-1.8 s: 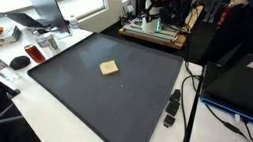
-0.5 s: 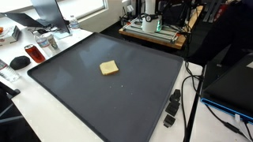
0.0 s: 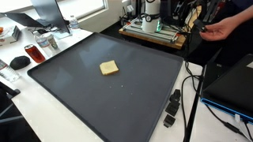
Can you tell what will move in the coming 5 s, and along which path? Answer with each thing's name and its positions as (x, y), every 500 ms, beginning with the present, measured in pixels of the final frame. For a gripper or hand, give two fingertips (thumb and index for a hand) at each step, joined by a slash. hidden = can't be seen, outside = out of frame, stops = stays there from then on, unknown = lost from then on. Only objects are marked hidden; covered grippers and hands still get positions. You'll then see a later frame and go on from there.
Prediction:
small black plastic piece: (200, 25) (186, 19) (183, 19) (183, 19) (182, 20) hidden hidden hidden hidden hidden hidden
human hand: (205, 27)/(200, 33) (192, 22)/(186, 27) (189, 21)/(183, 25) (189, 21)/(182, 26) (189, 22)/(181, 27) outside outside outside outside outside (234, 6)/(237, 11)
gripper: (179, 24)/(202, 15) (176, 23)/(197, 12) (178, 22)/(191, 15) (179, 22)/(189, 16) (182, 21)/(187, 18) (177, 21)/(181, 19) (149, 22)/(154, 21) (144, 21)/(149, 20) (142, 22)/(146, 21) (119, 34)/(122, 34) (112, 48)/(115, 50)

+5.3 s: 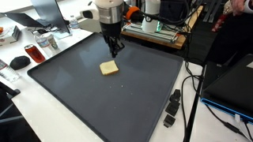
human hand: (231, 8)/(234, 15) (231, 10)/(234, 18) outside outside (232, 5)/(236, 12) (217, 6)/(215, 14) (210, 2)/(211, 7) outside outside outside outside
gripper: (112, 52)/(114, 55) (113, 57)/(115, 60) (112, 58)/(114, 61) (110, 61)/(112, 64) (104, 65)/(105, 69) (96, 68)/(97, 71) (92, 68)/(93, 71) (91, 74)/(92, 76) (91, 71)/(92, 73) (93, 61)/(94, 63) (97, 56)/(97, 57)

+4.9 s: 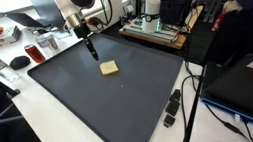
gripper: (96, 56)/(96, 57) (101, 55)/(101, 55) (103, 55)/(103, 55) (106, 55)/(106, 56) (111, 53)/(111, 55) (111, 49)/(112, 50) (117, 44)/(118, 46) (122, 45)/(123, 47) (118, 52)/(119, 55) (109, 56)/(109, 60) (101, 57)/(101, 60)

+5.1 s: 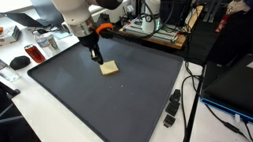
gripper: (100, 59)/(100, 62) (104, 64)/(105, 66) (106, 66)/(106, 68) (106, 67)/(106, 69) stops

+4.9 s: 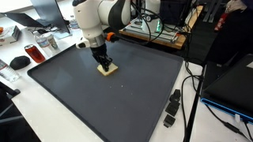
slice of bread: (108, 69) (108, 69) (109, 69) (109, 69) (110, 69) (110, 69) (110, 68) (112, 65) stops
gripper: (105, 68)/(107, 69) (107, 68)/(109, 68) (107, 68)/(109, 69) (108, 68)/(108, 70) (108, 68)/(108, 70) (107, 68)/(109, 70) (107, 67)/(109, 69) (109, 62)/(111, 64) (109, 59)/(111, 61) stops

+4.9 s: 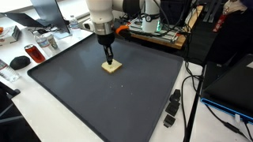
gripper: (109, 60)/(110, 62) (108, 60)/(109, 63) (106, 63)/(107, 66) (107, 66)/(107, 69) (107, 68)/(107, 72) (104, 68)/(105, 71) (98, 65)/(99, 68) (98, 63)/(99, 65) (98, 61)/(99, 63) stops

